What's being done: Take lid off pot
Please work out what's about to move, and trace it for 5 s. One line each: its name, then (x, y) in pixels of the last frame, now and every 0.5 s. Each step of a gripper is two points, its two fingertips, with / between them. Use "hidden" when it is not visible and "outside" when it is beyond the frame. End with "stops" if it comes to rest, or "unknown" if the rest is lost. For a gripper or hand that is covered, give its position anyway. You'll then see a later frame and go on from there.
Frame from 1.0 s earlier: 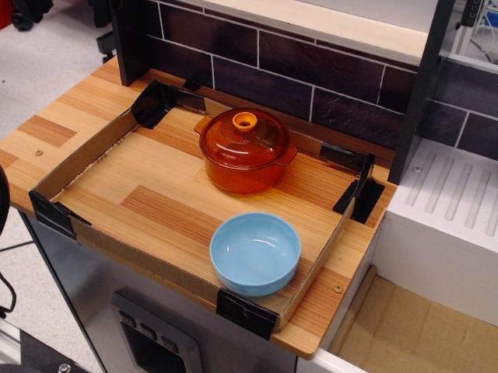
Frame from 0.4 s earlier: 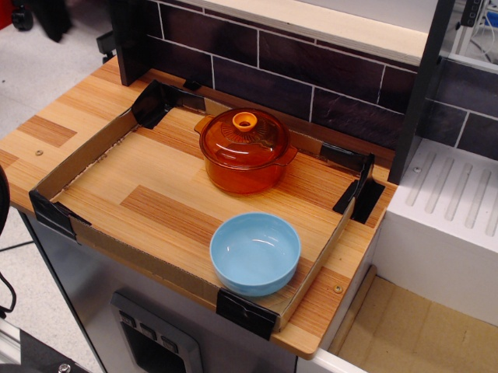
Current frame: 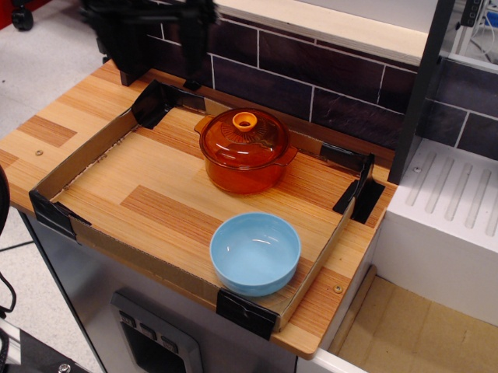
orange transparent pot lid: (244, 138) (244, 138) (244, 138) (244, 138) (244, 138) (254, 120) (264, 103) (207, 93) (135, 115) (117, 132) (129, 154)
black robot gripper: (128, 72)/(194, 75) (184, 108)/(246, 111) (210, 111)/(270, 113) (217, 121)/(275, 123) (225, 125)/(271, 128) (235, 106)/(275, 108) (245, 88)/(279, 89) (185, 78)/(218, 79) (111, 100)/(142, 102) (96, 117)/(125, 119) (111, 140)/(138, 143)

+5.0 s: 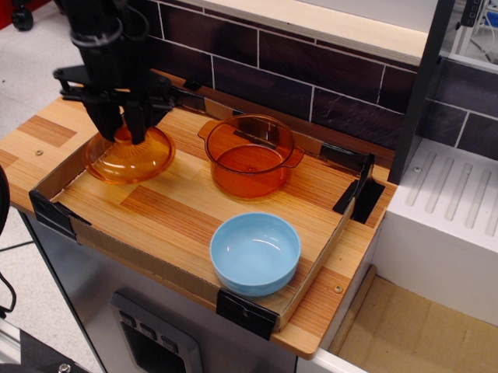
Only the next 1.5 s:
orange transparent pot lid: (129, 154) (142, 172) stops
black robot gripper: (111, 140)/(138, 143) (113, 149)/(153, 154) (105, 149)/(159, 156) (100, 100)/(161, 106)

